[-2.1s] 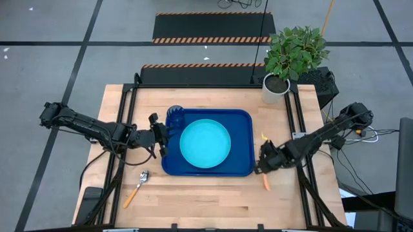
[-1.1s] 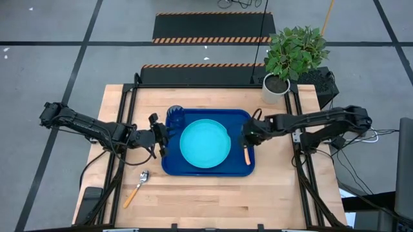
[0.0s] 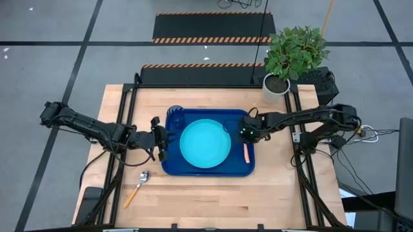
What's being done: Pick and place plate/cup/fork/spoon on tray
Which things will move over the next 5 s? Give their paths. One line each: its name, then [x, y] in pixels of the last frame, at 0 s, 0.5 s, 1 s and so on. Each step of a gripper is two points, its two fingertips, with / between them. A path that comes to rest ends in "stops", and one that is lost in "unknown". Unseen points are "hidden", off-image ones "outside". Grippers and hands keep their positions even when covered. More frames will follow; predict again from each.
fork with orange handle: [245, 144] [234, 148] [234, 148] [234, 148] [234, 148] [234, 148] [234, 148] [234, 148] [235, 147] [237, 145] [239, 143]
robot's left gripper: [177, 134]/[178, 138] [176, 135]/[178, 139] [176, 135]/[177, 139] [181, 133]/[183, 137] [182, 130]/[183, 135] stops
robot's right gripper: [243, 141]/[243, 141] [242, 142]/[242, 142] [235, 138]/[235, 138] [238, 143]/[238, 143] [236, 149]/[236, 144] [234, 150]/[234, 150] [229, 150]/[229, 150] [231, 150]/[231, 150] [235, 148]/[235, 148] [240, 145]/[240, 145] [240, 130]/[240, 130]

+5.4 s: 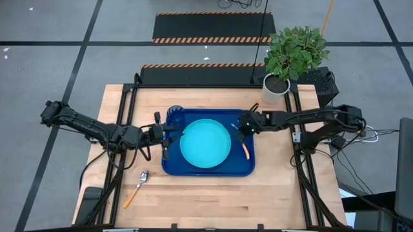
robot's right gripper: [237, 128]/[239, 126] [236, 129]/[238, 127] [236, 127]/[237, 126] [237, 127]/[238, 125] [235, 129]/[238, 126] [235, 127]/[238, 123] [235, 130]/[238, 126] [234, 129]/[237, 125] [236, 127]/[240, 123] [240, 124]/[243, 121] [241, 137]/[244, 135]

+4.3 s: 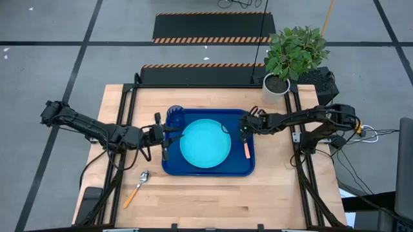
robot's left gripper: [184, 130]/[185, 135] [184, 130]/[185, 135] [184, 130]/[185, 135] [184, 130]/[185, 135] [184, 130]/[185, 135] [184, 130]/[185, 135] [184, 130]/[185, 135] [177, 130]/[179, 133] [148, 165]/[151, 168] [136, 186]/[140, 189] [138, 187]/[141, 190]
robot's right gripper: [243, 125]/[246, 122] [239, 127]/[241, 125] [242, 142]/[244, 140] [242, 149]/[242, 149] [241, 154]/[241, 154] [241, 152]/[241, 152] [240, 150]/[240, 149] [230, 138]/[231, 135] [237, 117]/[238, 115] [242, 113]/[243, 111] [241, 121]/[242, 118]

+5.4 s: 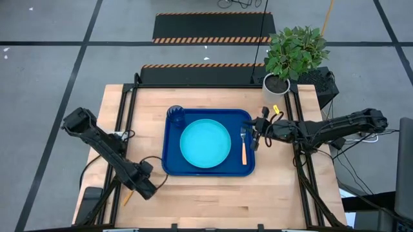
spoon with orange handle: [134, 188] [132, 188] [128, 188] [128, 188] [131, 188] [134, 189] [148, 183] [171, 162] [195, 147] [218, 135] [230, 126]
robot's left gripper: [136, 184]/[140, 186] [134, 186]/[137, 189] [131, 186]/[134, 188] [128, 183]/[134, 187] [126, 186]/[133, 190] [132, 188]/[133, 189] [148, 184]/[149, 185] [170, 166]/[171, 167] [195, 134]/[196, 135] [226, 124]/[227, 126] [233, 128]/[234, 129]
robot's right gripper: [242, 123]/[243, 121] [242, 123]/[243, 121] [242, 123]/[243, 121] [242, 123]/[243, 121] [242, 123]/[243, 121] [242, 124]/[243, 121] [244, 118]/[245, 116] [240, 122]/[242, 119] [239, 129]/[240, 123] [235, 131]/[236, 126] [232, 132]/[233, 127]

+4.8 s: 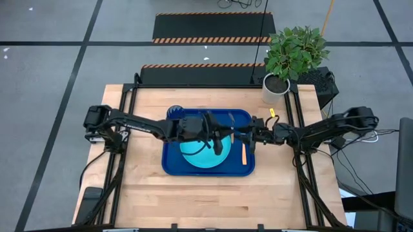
spoon with orange handle: [232, 128] [226, 122] [221, 116] [224, 115] [228, 119] [228, 122] [228, 126] [236, 118] [241, 120] [240, 129] [237, 140]
robot's left gripper: [233, 127]/[234, 129] [230, 123]/[231, 124] [219, 111]/[220, 112] [227, 113]/[228, 114] [230, 118]/[231, 119] [229, 120]/[232, 123] [228, 127]/[230, 130] [221, 128]/[222, 131] [219, 116]/[220, 119] [214, 104]/[216, 106] [210, 92]/[212, 94]
robot's right gripper: [232, 132]/[233, 127] [232, 132]/[233, 127] [237, 118]/[240, 114] [228, 126]/[232, 120] [228, 126]/[232, 120] [230, 126]/[230, 125] [228, 128]/[229, 127] [234, 131]/[234, 131] [242, 137]/[242, 137] [239, 151]/[239, 151] [236, 159]/[236, 159]

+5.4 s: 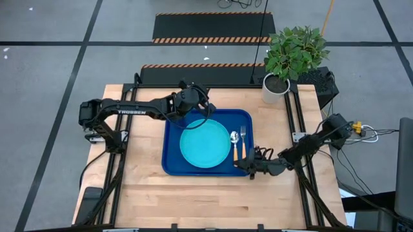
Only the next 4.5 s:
spoon with orange handle: [235, 149] [235, 148] [235, 147] [235, 147] [235, 146] [236, 145] [238, 143] [239, 141] [244, 148] [247, 148]
robot's right gripper: [232, 162]/[232, 163] [232, 159]/[232, 159] [231, 158]/[231, 158] [231, 159]/[231, 159] [231, 159]/[231, 159] [231, 158]/[231, 158] [231, 159]/[231, 160] [235, 153]/[235, 153] [243, 160]/[243, 161] [245, 163]/[245, 163]

